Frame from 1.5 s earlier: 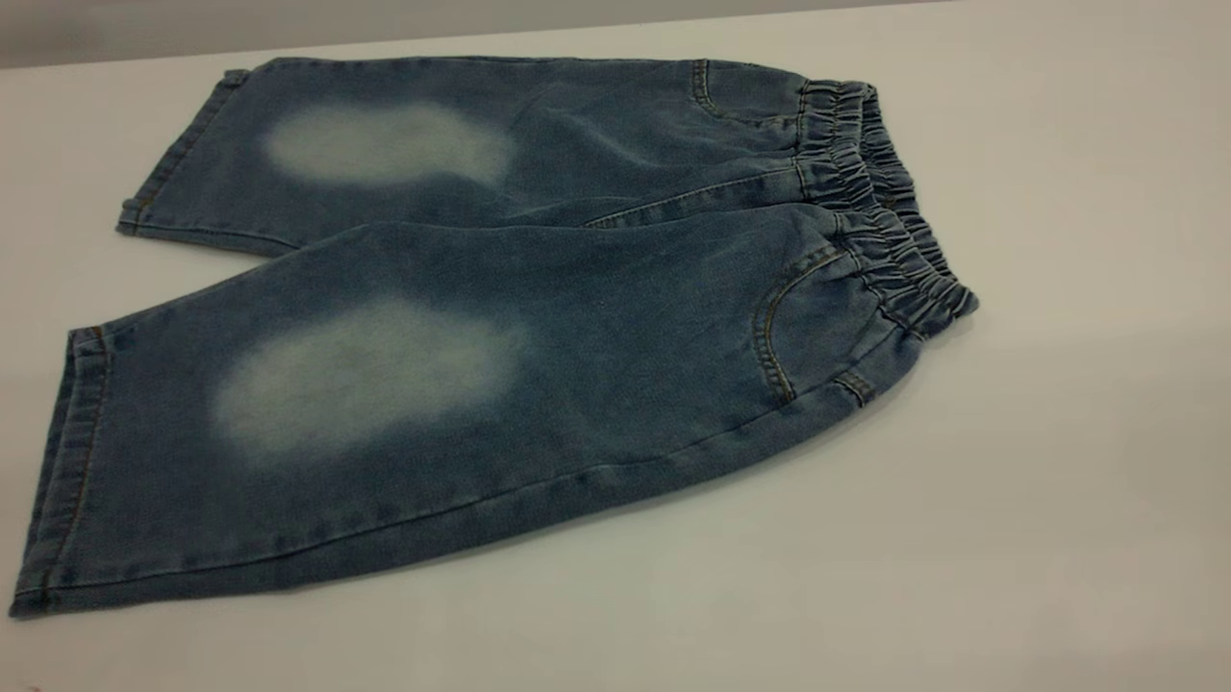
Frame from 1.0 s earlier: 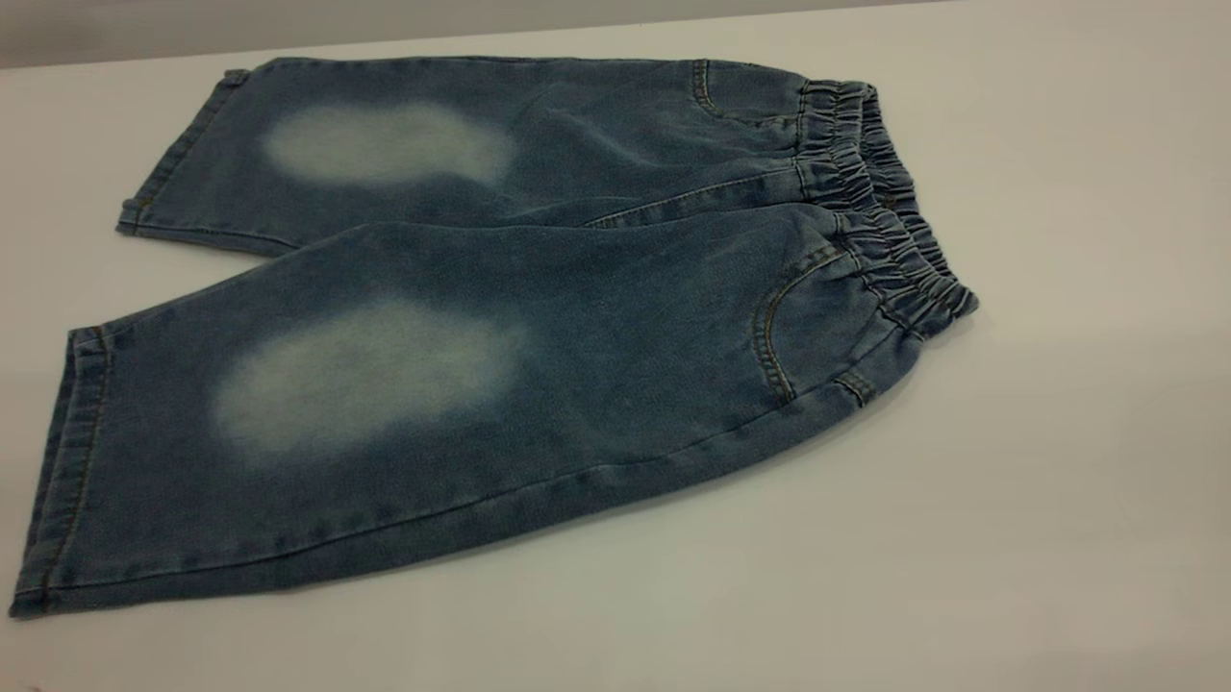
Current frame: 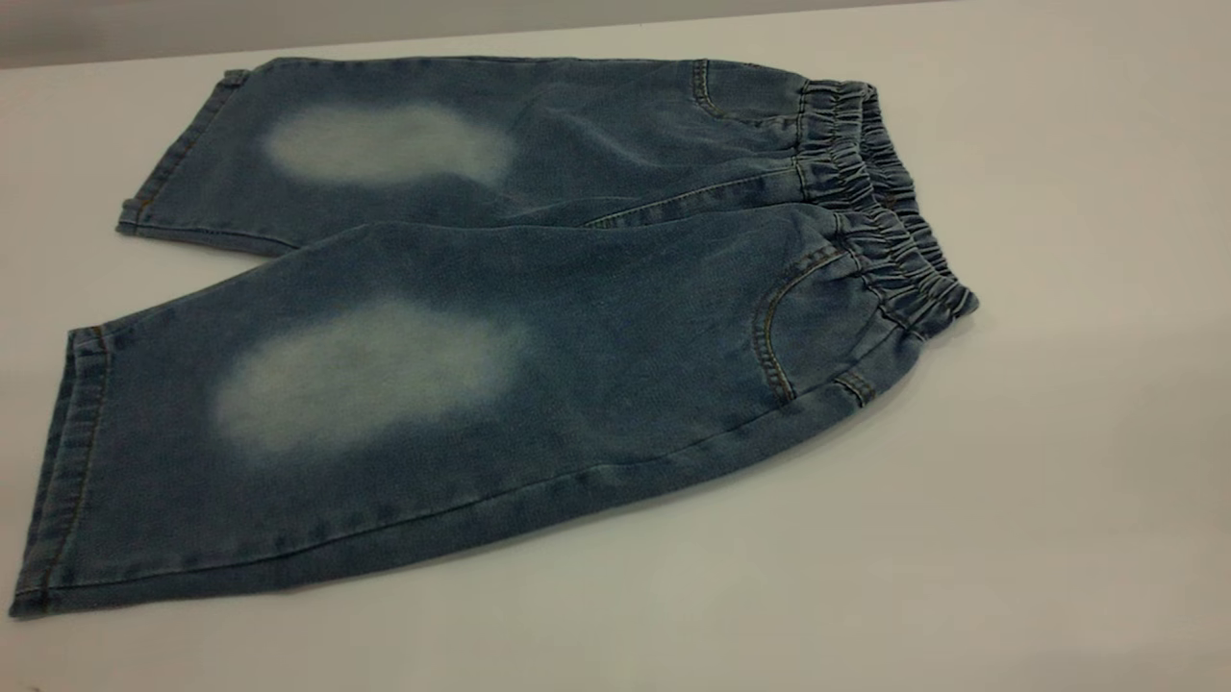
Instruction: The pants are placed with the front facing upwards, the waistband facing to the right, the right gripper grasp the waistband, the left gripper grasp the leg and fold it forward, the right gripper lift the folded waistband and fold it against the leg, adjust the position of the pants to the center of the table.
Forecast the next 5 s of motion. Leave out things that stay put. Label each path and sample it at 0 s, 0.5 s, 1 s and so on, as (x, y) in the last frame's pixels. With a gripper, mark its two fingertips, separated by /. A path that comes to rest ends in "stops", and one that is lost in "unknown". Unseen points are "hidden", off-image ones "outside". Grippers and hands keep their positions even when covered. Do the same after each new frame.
robot's right gripper: outside outside outside outside outside (1155, 211)/outside (1000, 258)/(1066, 284) (959, 271)/(1020, 300) (945, 301)/(1005, 331) (919, 317)/(974, 349) (886, 320)/(933, 355)

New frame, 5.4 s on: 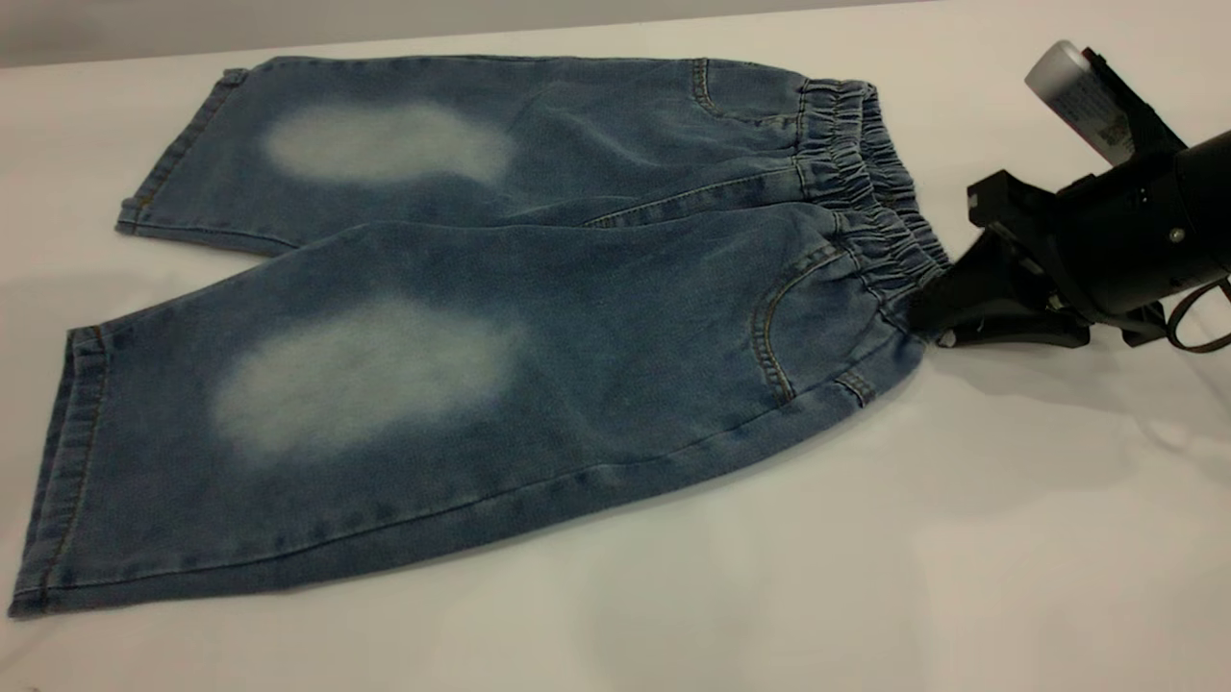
robot's left gripper: outside outside outside outside/(45, 161) (14, 317)/(93, 328) (81, 412)/(150, 441) (66, 517)/(126, 561) (43, 517)/(105, 564) (35, 537)/(100, 584) (36, 562)/(101, 609) (54, 570)/(91, 597)
robot's right gripper: (917, 354)/(929, 362) (934, 317)/(937, 319) (934, 268)/(938, 270) stops

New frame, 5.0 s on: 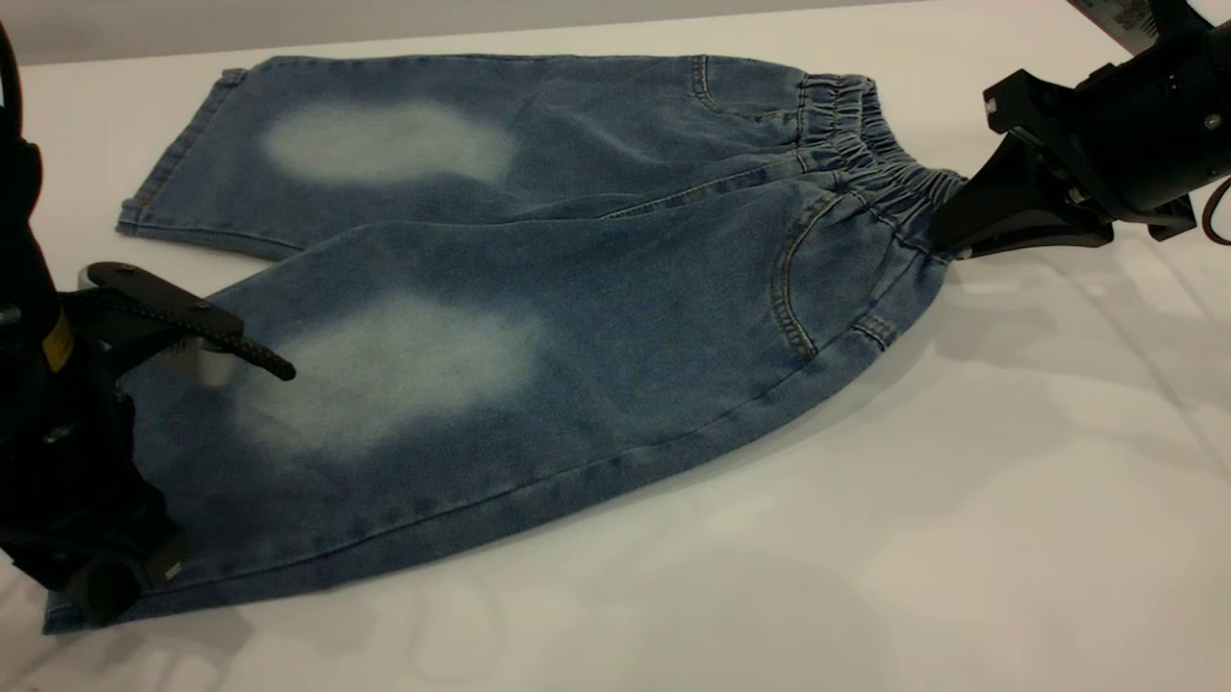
blue denim pants: (481, 304) (481, 304) (482, 304) (482, 304) (482, 303) (477, 293) (496, 255) (567, 206) (613, 188) (587, 157) (588, 131)
robot's left gripper: (54, 570)/(91, 597) (52, 571)/(90, 598) (63, 552)/(122, 594) (58, 580)/(118, 620) (80, 603)/(95, 612) (80, 525)/(85, 528) (65, 368)/(71, 371) (78, 242)/(84, 244) (116, 158)/(122, 161) (145, 10)/(151, 12) outside
robot's right gripper: (935, 261)/(938, 263) (935, 261)/(938, 263) (935, 261)/(938, 263) (932, 261)/(936, 263) (932, 261)/(936, 263) (933, 261)/(936, 263) (934, 253)/(937, 255) (964, 149)/(967, 151) (1013, 110)/(1017, 112) (1057, 65)/(1061, 67) (1082, 37)/(1086, 39)

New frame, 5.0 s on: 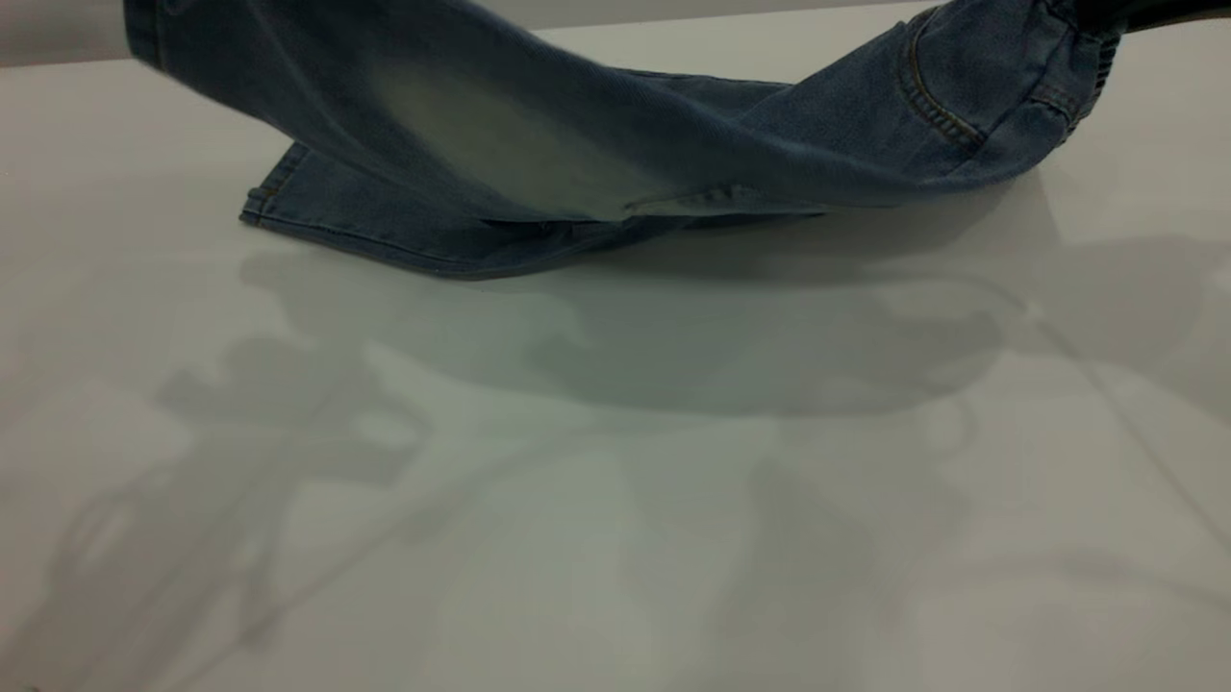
blue denim pants: (587, 131) (604, 129) (624, 124) (621, 127) (614, 129) (607, 131) (607, 127) (615, 118) stops
robot's right gripper: (1081, 39)/(1086, 41) (1074, 82)/(1079, 84) (1059, 51)/(1064, 52) (1046, 89)/(1050, 91) (1045, 99)/(1049, 101) (1043, 103)/(1047, 105) (1056, 101)/(1060, 102) (1027, 85)/(1031, 86) (1023, 99)/(1028, 101) (995, 89)/(1057, 110) (994, 76)/(1076, 102)

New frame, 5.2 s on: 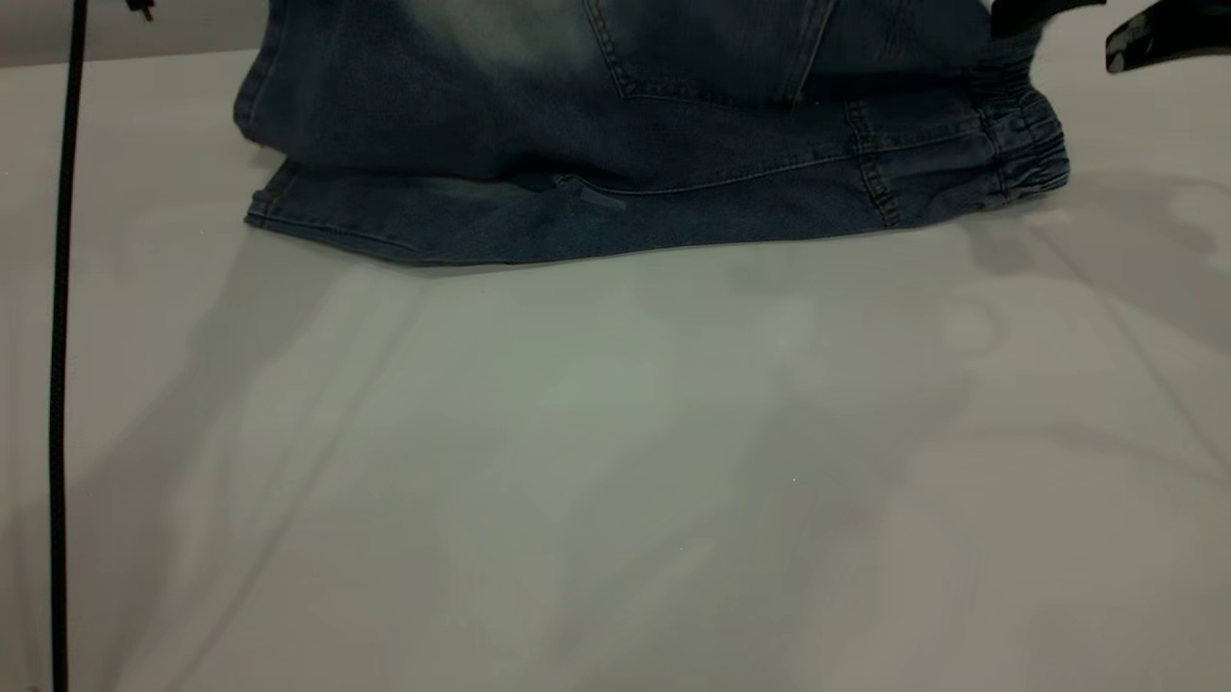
robot's left gripper: outside outside (282, 9)/(338, 21) outside/(372, 8) outside stops
robot's right gripper: (999, 59)/(1080, 84) (1005, 7)/(1085, 32) (1008, 6)/(1087, 31) (1009, 3)/(1088, 32) outside/(1064, 46) (1045, 74)/(1081, 147) (1019, 131)/(1051, 201) (1010, 131)/(1039, 199) (998, 122)/(1022, 189) (949, 111)/(973, 177) (933, 120)/(953, 168)

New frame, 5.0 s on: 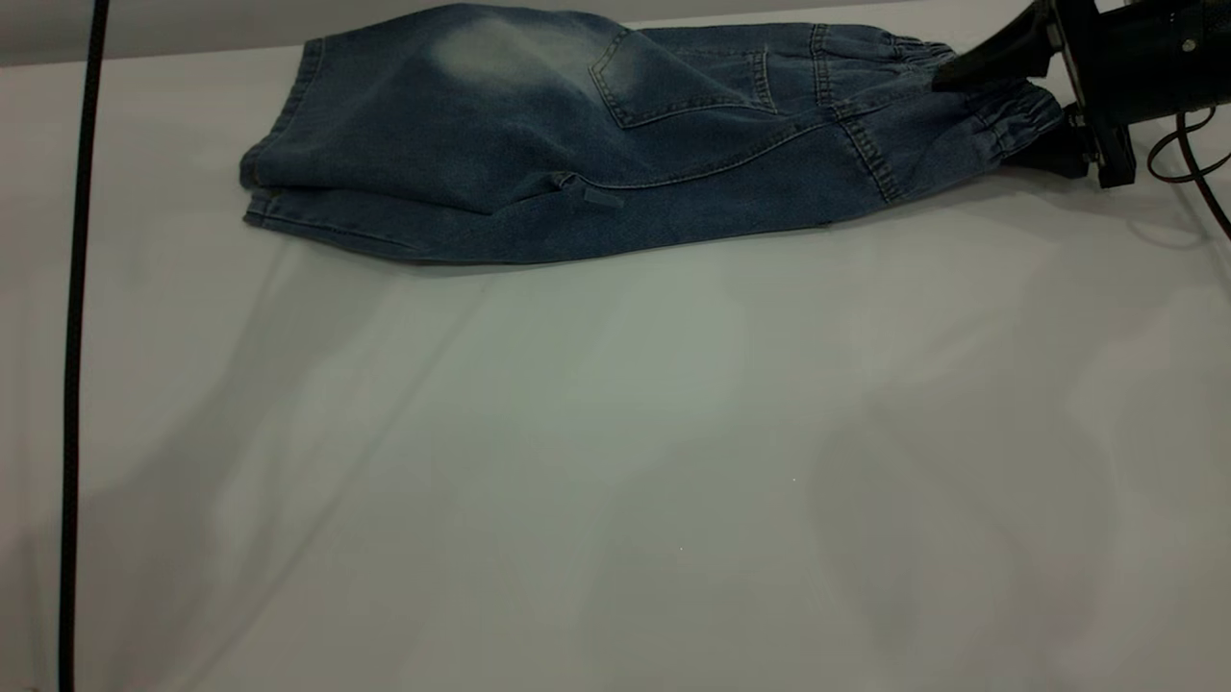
blue denim pants: (615, 133) (616, 133) (618, 135) (621, 134) (613, 130) (585, 129) (552, 133) (541, 135) stops
robot's left gripper: outside outside outside (539, 65)/(602, 81) (549, 155)/(608, 174) (549, 157)/(607, 176) (549, 157)/(607, 177) (543, 57)/(602, 81) outside (368, 47)/(427, 71) (381, 122)/(437, 146)
robot's right gripper: (933, 120)/(953, 168) (945, 139)/(950, 150) (951, 166)/(957, 176) (956, 138)/(963, 148) (951, 117)/(958, 127) (888, 18)/(895, 28) outside outside outside outside outside

